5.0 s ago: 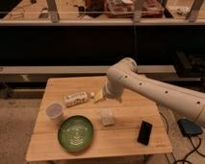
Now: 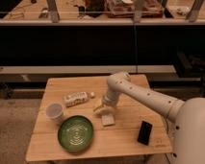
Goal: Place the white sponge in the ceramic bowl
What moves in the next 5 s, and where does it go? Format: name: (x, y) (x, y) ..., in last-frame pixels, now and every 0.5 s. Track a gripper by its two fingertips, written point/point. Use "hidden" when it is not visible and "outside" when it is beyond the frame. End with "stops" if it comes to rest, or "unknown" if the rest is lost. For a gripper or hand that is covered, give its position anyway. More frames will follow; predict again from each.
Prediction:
white sponge: (108, 117) (107, 117) (105, 118) (103, 119) (101, 120) (100, 121) (98, 122) stops
robot's right gripper: (113, 111)/(94, 110) (111, 111)/(93, 110) (110, 110)/(92, 109) (108, 110)/(93, 110) (107, 110)/(93, 109) (105, 109)/(95, 109) (109, 107)/(93, 107) (116, 97)/(98, 100) (114, 97)/(102, 105) (112, 99)/(102, 113) (111, 103)/(104, 120)

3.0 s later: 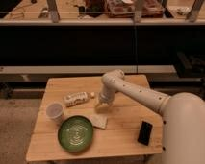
white sponge: (98, 122) (98, 122) (98, 122) (98, 122) (98, 122) (98, 122) (98, 122) (98, 121) (97, 120) (97, 118) (96, 118)
robot's right gripper: (109, 107)/(93, 107) (116, 97)/(98, 100) (114, 97)/(102, 105) (112, 99)/(102, 113) (111, 103)/(104, 120) (105, 106)/(100, 123) (104, 110)/(100, 128) (104, 112)/(100, 128) (103, 114)/(100, 127) (103, 118)/(101, 123) (102, 119)/(101, 122)

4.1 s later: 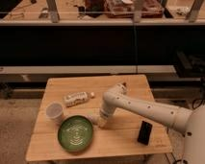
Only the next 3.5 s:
white sponge: (97, 120) (97, 117) (94, 117) (88, 117) (80, 120) (76, 123) stops
robot's right gripper: (103, 115)/(100, 126) (102, 119)/(102, 122) (101, 119)/(100, 122) (96, 117)/(95, 121) (89, 119)/(88, 123) (83, 124)/(83, 128) (83, 123)/(82, 132) (83, 122)/(82, 135)

